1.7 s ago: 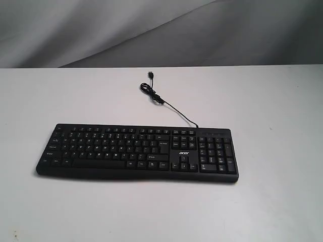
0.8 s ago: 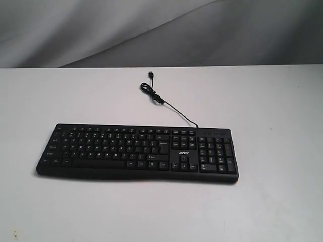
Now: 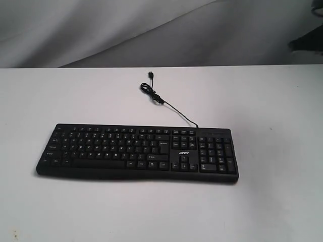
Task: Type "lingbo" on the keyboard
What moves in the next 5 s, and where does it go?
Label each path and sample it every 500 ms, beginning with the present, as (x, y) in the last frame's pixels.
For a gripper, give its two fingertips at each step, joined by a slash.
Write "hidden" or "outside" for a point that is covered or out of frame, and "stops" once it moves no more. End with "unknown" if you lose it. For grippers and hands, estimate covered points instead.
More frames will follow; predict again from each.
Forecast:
robot's right gripper: outside (152, 102)/(152, 102) (117, 145)/(117, 145) (126, 145)/(126, 145) (126, 148)/(126, 148) (126, 149)/(126, 149) (120, 135)/(120, 135) (117, 140)/(117, 140) (118, 141)/(118, 141) (118, 140)/(118, 140) (116, 138)/(116, 138)

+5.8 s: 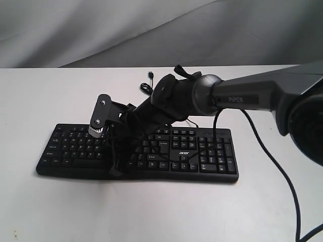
robot's right gripper: (103, 153)/(103, 153) (103, 153)/(103, 153) (90, 141)/(90, 141) (91, 145)/(91, 145) (93, 148)/(93, 148) (91, 147)/(91, 147) (94, 155)/(94, 155) (94, 155)/(94, 155) (126, 143)/(126, 143) (124, 139)/(124, 139) (125, 139)/(125, 139)

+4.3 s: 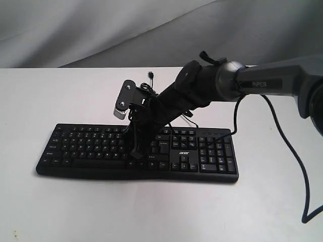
robot's right gripper: (125, 139)/(125, 139) (124, 139)/(124, 139) (125, 140)/(125, 140) (126, 143)/(126, 143) (122, 106)/(122, 106) outside outside outside outside outside outside

